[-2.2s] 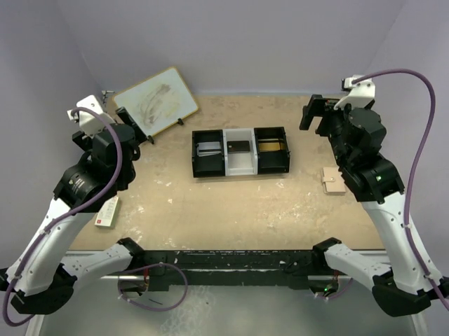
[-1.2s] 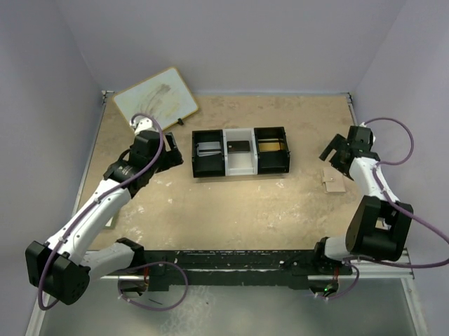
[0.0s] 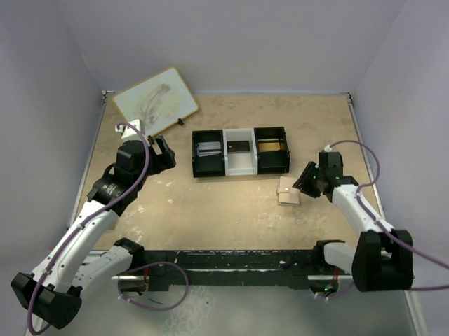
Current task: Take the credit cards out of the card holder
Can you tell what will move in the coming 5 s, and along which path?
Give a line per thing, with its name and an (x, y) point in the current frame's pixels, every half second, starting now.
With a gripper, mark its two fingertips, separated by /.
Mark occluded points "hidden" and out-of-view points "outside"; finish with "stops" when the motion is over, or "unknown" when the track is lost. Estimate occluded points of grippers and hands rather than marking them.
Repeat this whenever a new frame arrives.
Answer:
beige card holder: (288, 191) (281, 197) (270, 205) (257, 212) (254, 213) hidden hidden hidden (253, 211) (253, 211) (248, 211)
robot's left gripper: (152, 159)/(173, 152) (161, 159)/(180, 153) (186, 162)/(200, 158) (226, 190)/(241, 194) (242, 199)/(252, 205) (252, 209)/(256, 214) (251, 208)/(251, 208) (245, 204)/(251, 209) (228, 201)/(235, 205) (231, 206)/(237, 207) (235, 199)/(235, 199)
robot's right gripper: (294, 184)/(301, 188) (292, 181)/(300, 186) (277, 200)/(280, 201) (261, 206)/(264, 207) (258, 206)/(261, 206) (258, 206)/(261, 206) (258, 205)/(261, 205) (258, 205)/(261, 205) (258, 204)/(261, 205) (258, 204)/(261, 205) (259, 202)/(265, 204)

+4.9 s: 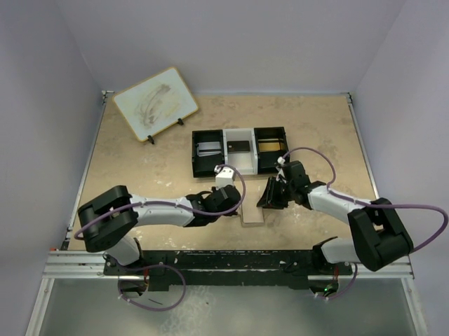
beige card holder: (252, 211) (236, 211) (234, 210) (228, 210) (224, 212) (222, 212) (221, 213) stops
robot's left gripper: (236, 203)/(236, 203) (234, 191)/(234, 191) (222, 192)/(222, 192) (197, 205)/(197, 205) (195, 210)/(195, 210) (195, 211)/(195, 211) (195, 211)/(195, 211) (194, 211)/(194, 211) (191, 211)/(195, 211) (196, 198)/(205, 196) (206, 205)/(212, 204)
robot's right gripper: (258, 204)/(263, 205) (258, 190)/(268, 192) (251, 193)/(258, 196) (238, 204)/(244, 206) (230, 206)/(236, 208) (223, 201)/(229, 202) (215, 203)/(221, 203) (209, 209)/(215, 210) (212, 207)/(218, 207) stops

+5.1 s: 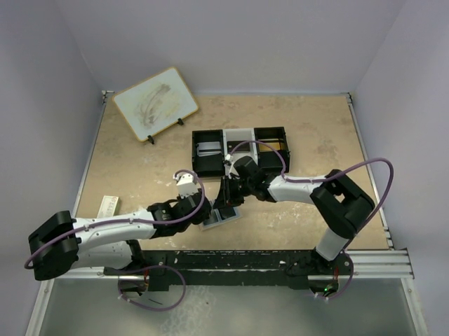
black credit card: (210, 216) (213, 215) (213, 215) (213, 215) (214, 214) (216, 213) (217, 213) (218, 213) stops
robot's left gripper: (205, 208)/(210, 206) (203, 214)/(204, 214) (203, 214)/(203, 214) (204, 214)/(204, 214) (204, 213)/(204, 213) (207, 214)/(211, 214) (213, 215)/(216, 214) stops
robot's right gripper: (213, 207)/(216, 207) (215, 207)/(218, 207) (214, 209)/(216, 209) (216, 210)/(216, 210) (221, 209)/(221, 209) (219, 210)/(221, 210) (219, 210)/(221, 211) (220, 211)/(221, 211) (222, 211)/(223, 212) stops

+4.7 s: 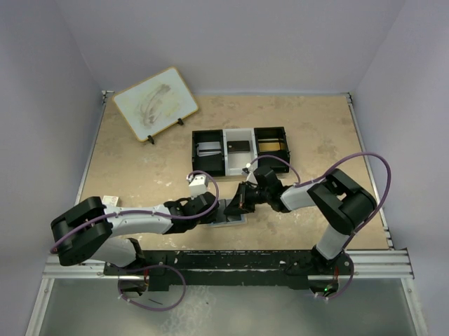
robot's left gripper: (213, 213)/(214, 213) (214, 213)/(215, 213) (214, 213)/(215, 213) (215, 213)/(215, 213) (215, 213)/(215, 213) (215, 213)/(215, 213) (215, 213)/(215, 213) (214, 212)/(217, 212) (225, 205)/(228, 205) (220, 210)/(220, 210) (221, 210)/(221, 210)
robot's right gripper: (225, 211)/(225, 211) (227, 212)/(227, 212) (229, 212)/(229, 212) (230, 211)/(231, 212) (229, 210)/(229, 211) (228, 209)/(228, 209) (233, 211)/(233, 211) (236, 212)/(236, 212) (236, 209)/(236, 209) (236, 209)/(236, 209) (229, 208)/(230, 209)

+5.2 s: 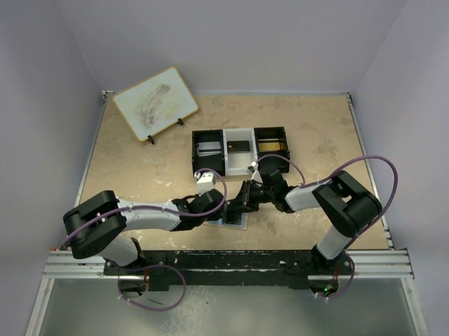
black credit card: (229, 212) (234, 211) (243, 169) hidden hidden hidden hidden hidden hidden hidden hidden
robot's left gripper: (221, 210)/(221, 210) (220, 210)/(220, 210) (204, 202)/(211, 201) (186, 191)/(198, 188) (185, 194)/(197, 190) (178, 195)/(190, 190) (175, 196)/(187, 191) (175, 196)/(188, 192) (178, 198)/(191, 194) (193, 194)/(205, 192) (187, 192)/(199, 189)
robot's right gripper: (228, 208)/(229, 209) (232, 208)/(232, 208) (243, 168)/(243, 168) (245, 145)/(245, 145) (240, 144)/(240, 144) (238, 138)/(238, 138) (238, 141)/(238, 140) (236, 142)/(237, 138) (236, 142)/(238, 137) (235, 122)/(235, 122) (236, 157)/(236, 157)

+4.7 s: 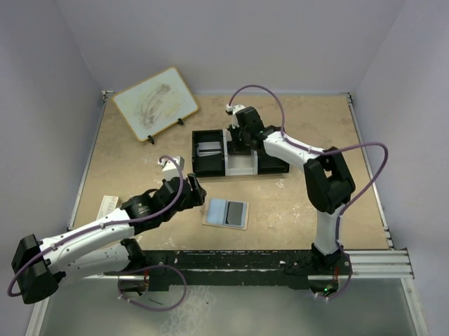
robot's left gripper: (192, 194)/(204, 191) (186, 192)/(198, 189) (185, 193)/(197, 190) (190, 193)/(202, 190) (207, 193)/(220, 192) (219, 207)/(227, 207) (225, 208)/(233, 207) (224, 215)/(231, 215) stops
robot's right gripper: (234, 145)/(234, 145) (237, 157)/(237, 157) (239, 152)/(239, 152) (239, 152)/(241, 152) (241, 180)/(246, 180) (239, 211)/(243, 211) (237, 209)/(238, 209) (240, 209)/(241, 209) (243, 212)/(245, 212) (240, 211)/(242, 211) (238, 211)/(240, 212)

